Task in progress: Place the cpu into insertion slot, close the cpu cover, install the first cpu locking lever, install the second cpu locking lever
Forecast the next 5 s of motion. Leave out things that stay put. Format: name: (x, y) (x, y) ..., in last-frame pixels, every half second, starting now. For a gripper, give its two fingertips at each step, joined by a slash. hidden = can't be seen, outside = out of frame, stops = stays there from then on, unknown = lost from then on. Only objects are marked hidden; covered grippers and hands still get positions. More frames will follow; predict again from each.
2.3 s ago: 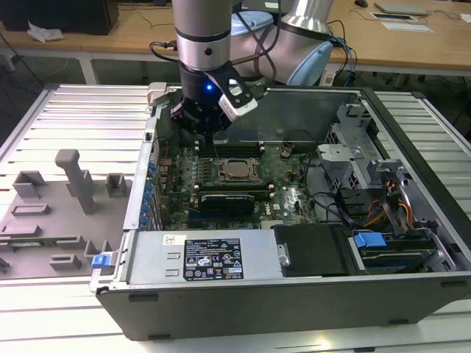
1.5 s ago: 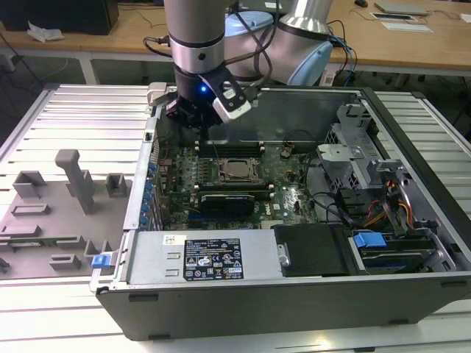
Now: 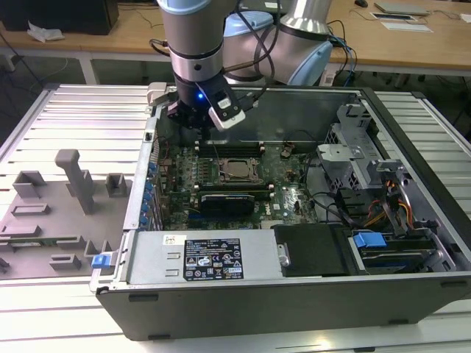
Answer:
metal cpu locking lever: (216, 150) (220, 150) (224, 150) (228, 151) (230, 151) (231, 152) stops
gripper: (207, 138)/(207, 138) (213, 138)/(213, 138) (222, 139)/(222, 139) (232, 140)/(232, 140) (234, 140)/(234, 140) (235, 149)/(235, 149) (238, 151)/(237, 151) stops

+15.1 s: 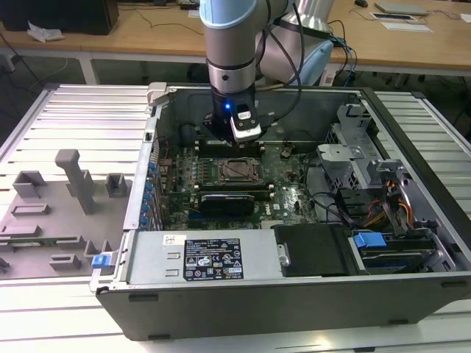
gripper: (237, 154)/(237, 154) (238, 159)/(237, 159) (239, 167)/(238, 167) (239, 170)/(239, 170) (239, 170)/(239, 170) (240, 164)/(239, 164) stops

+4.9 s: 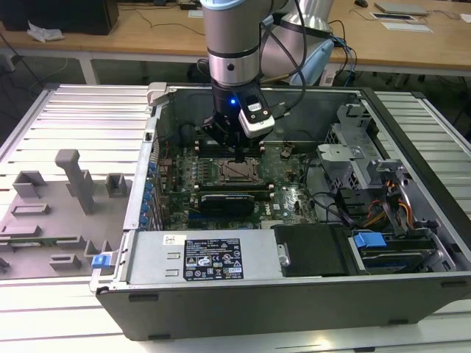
metal cpu locking lever: (238, 172) (238, 172) (238, 172) (238, 173) (238, 174) (238, 176) (238, 177) (237, 179) stops
gripper: (240, 160)/(240, 160) (240, 163)/(240, 163) (240, 162)/(240, 162) (241, 165)/(240, 165) (241, 171)/(241, 171) (237, 173)/(237, 173) (232, 173)/(231, 173) (228, 177)/(228, 177) (227, 179)/(227, 179) (224, 179)/(224, 179) (222, 180)/(221, 180)

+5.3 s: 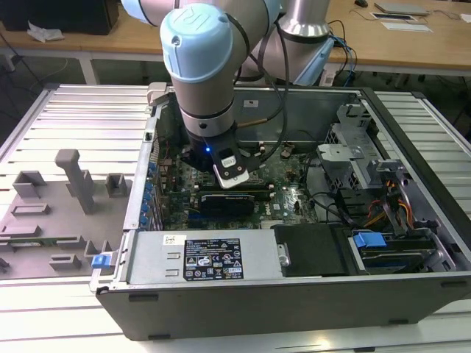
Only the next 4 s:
gripper: (220, 180)/(220, 180) (220, 181)/(220, 181) (219, 180)/(219, 180) (219, 180)/(219, 180) (219, 176)/(219, 176) (223, 179)/(222, 179) (234, 179)/(234, 179) (238, 175)/(238, 175) (238, 169)/(238, 169)

